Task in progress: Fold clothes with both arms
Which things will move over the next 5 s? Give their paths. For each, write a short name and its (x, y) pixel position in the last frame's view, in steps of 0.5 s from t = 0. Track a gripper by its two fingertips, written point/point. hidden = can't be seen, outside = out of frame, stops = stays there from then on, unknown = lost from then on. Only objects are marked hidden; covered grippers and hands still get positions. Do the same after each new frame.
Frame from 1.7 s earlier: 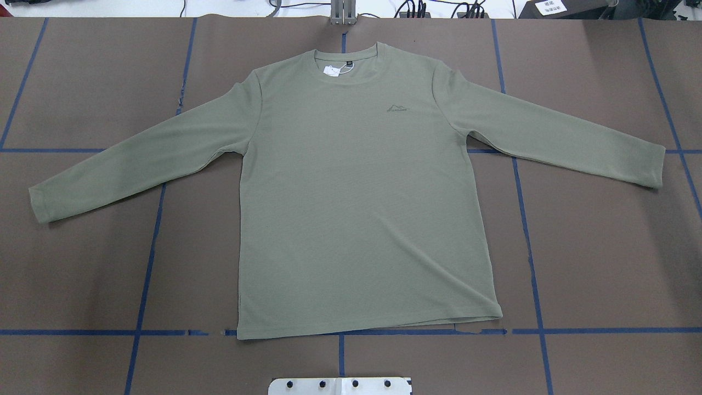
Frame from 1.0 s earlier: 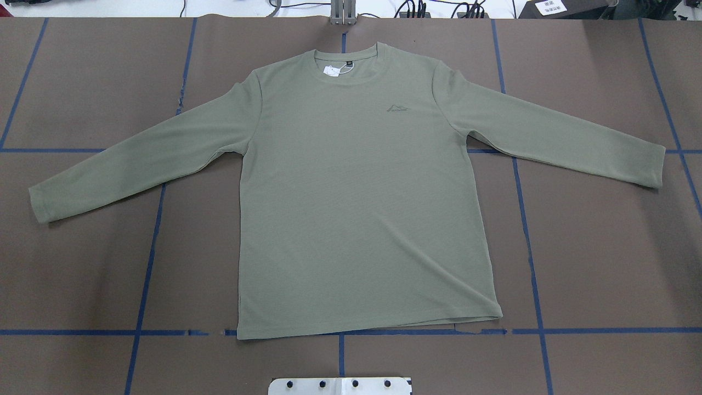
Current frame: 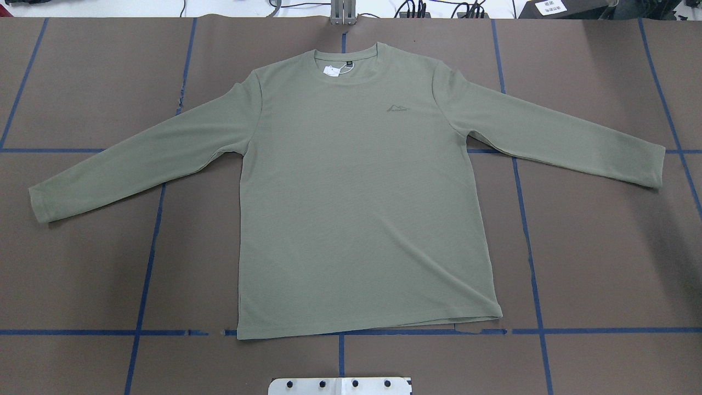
robot's right gripper: outside (666, 163)/(698, 156) (651, 158)/(683, 152) (645, 160)/(678, 154) (643, 163)/(675, 157) (644, 165)/(673, 159) (648, 165)/(663, 162) (653, 163)/(654, 163) (640, 154)/(641, 154) (609, 120)/(610, 119) (504, 91)/(505, 91)

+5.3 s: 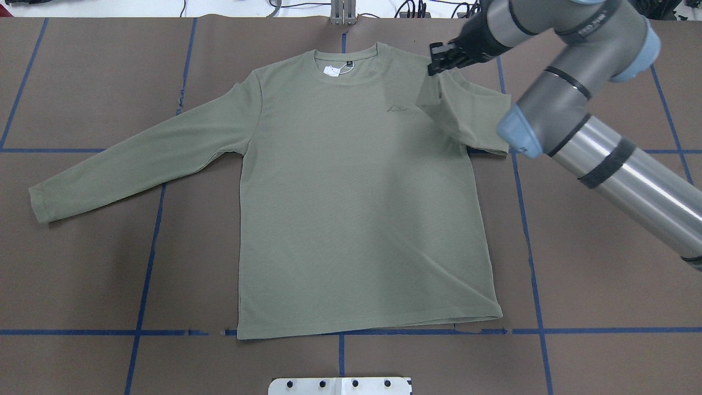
robot's left gripper: outside outside outside outside outside outside outside outside/(32, 169) (1, 192)/(42, 186) (18, 201)/(57, 194) (20, 203)/(58, 196)
robot's right gripper: (432, 73)/(433, 73) (289, 77)/(291, 77) (258, 116)/(260, 116) (238, 113)/(241, 113) (203, 107)/(238, 105) (232, 101)/(278, 106) (362, 92)/(407, 99) (474, 112)/(519, 112) (502, 123)/(548, 122) stops

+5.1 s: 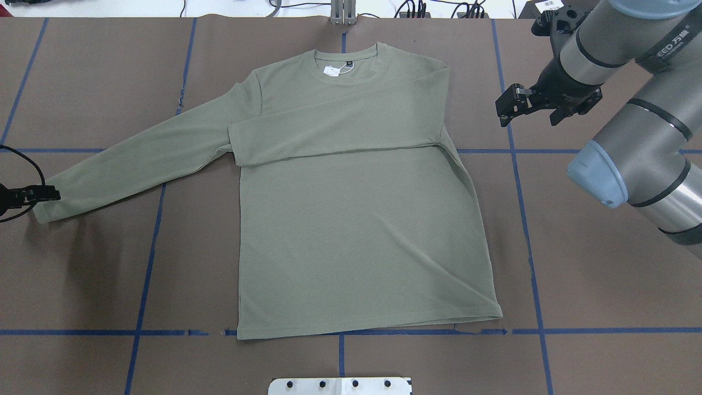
green long-sleeve shirt: (333, 191) (333, 191) (333, 191) (334, 191) (336, 191) (342, 191) (349, 191) (354, 193) (358, 194) stops
robot's left gripper: (21, 203)/(57, 196) (22, 203)/(56, 196) (28, 200)/(52, 195) (41, 197)/(45, 196) (60, 188)/(61, 188) (124, 147)/(125, 147) (197, 96)/(198, 96) (290, 47)/(291, 46) (398, 78)/(398, 77) (416, 102)/(417, 102) (464, 125)/(467, 121)
robot's right gripper: (503, 123)/(549, 122) (503, 123)/(549, 122) (502, 123)/(548, 121) (502, 123)/(548, 121) (504, 122)/(550, 120) (535, 124)/(582, 124) (601, 142)/(649, 139) (645, 154)/(693, 150) (655, 157)/outside stops

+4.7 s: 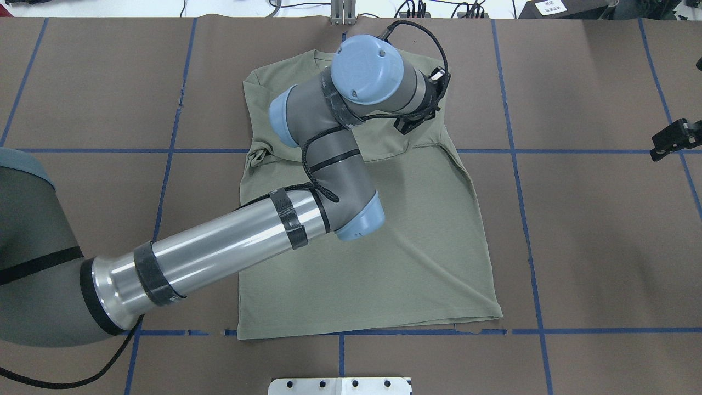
robot's left gripper: (434, 110)/(434, 109) (473, 135)/(485, 121) (447, 146)/(482, 114) (388, 149)/(427, 127) (288, 173)/(332, 167) (234, 183)/(278, 189) (230, 185)/(274, 192) (227, 186)/(271, 193) (220, 191)/(264, 198) stops
robot's right gripper: (655, 157)/outside (653, 155)/outside (650, 153)/(699, 151) (621, 154)/(666, 157) (579, 192)/(622, 197) (513, 249)/(556, 256) (487, 286)/(530, 294) (479, 299)/(522, 307) (471, 298)/(510, 306) (472, 297)/(503, 303) (474, 297)/(502, 302)

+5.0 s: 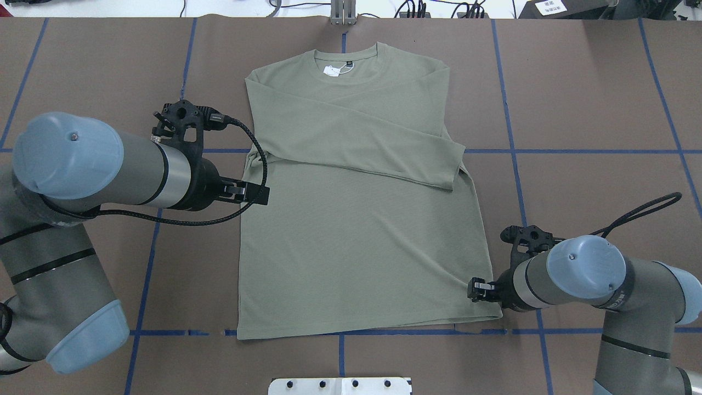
robot's left gripper: (220, 190)/(265, 197) (220, 190)/(264, 197) (220, 190)/(264, 197) (220, 190)/(264, 197) (215, 197)/(260, 202) (218, 252)/(263, 249) (222, 310)/(268, 304) (223, 319)/(266, 314) (226, 327)/(265, 322) (229, 330)/(261, 326) (232, 328)/(259, 324)
robot's right gripper: (474, 297)/(502, 302) (476, 299)/(503, 304) (477, 302)/(502, 307) (486, 304)/(488, 305) (482, 297)/(483, 297) (476, 287)/(478, 288) (470, 278)/(472, 278) stops

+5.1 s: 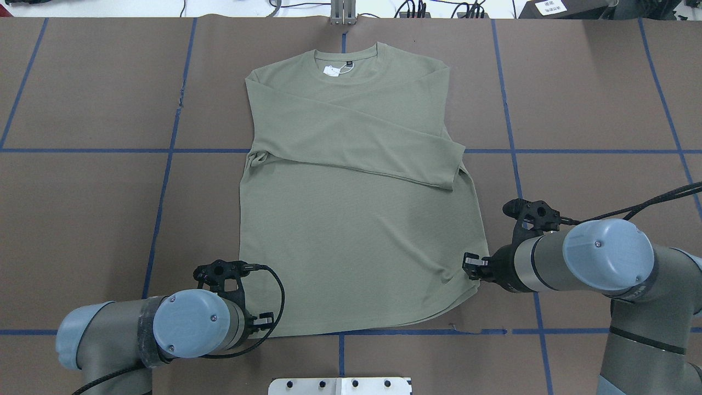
green long-sleeve shirt: (359, 194) (359, 194) (359, 194) (359, 204) (360, 214) (362, 223) (363, 223) (363, 199) (363, 176) (362, 158) (360, 150)
robot's left gripper: (234, 328)/(257, 325) (244, 327)/(251, 326) (247, 323)/(249, 323) (241, 324)/(242, 324) (230, 343)/(233, 343) (220, 358)/(222, 357) (230, 306)/(233, 305) (227, 225)/(230, 225) (229, 164)/(231, 164) (230, 110)/(232, 110) (239, 84)/(240, 84)
robot's right gripper: (472, 274)/(473, 275) (472, 274)/(473, 274) (473, 274)/(474, 274) (495, 289)/(497, 290) (508, 330)/(510, 331) (521, 353)/(523, 354) (501, 282)/(503, 282) (481, 188)/(483, 189) (492, 117)/(493, 118) (486, 92)/(487, 93) (479, 93)/(480, 93)

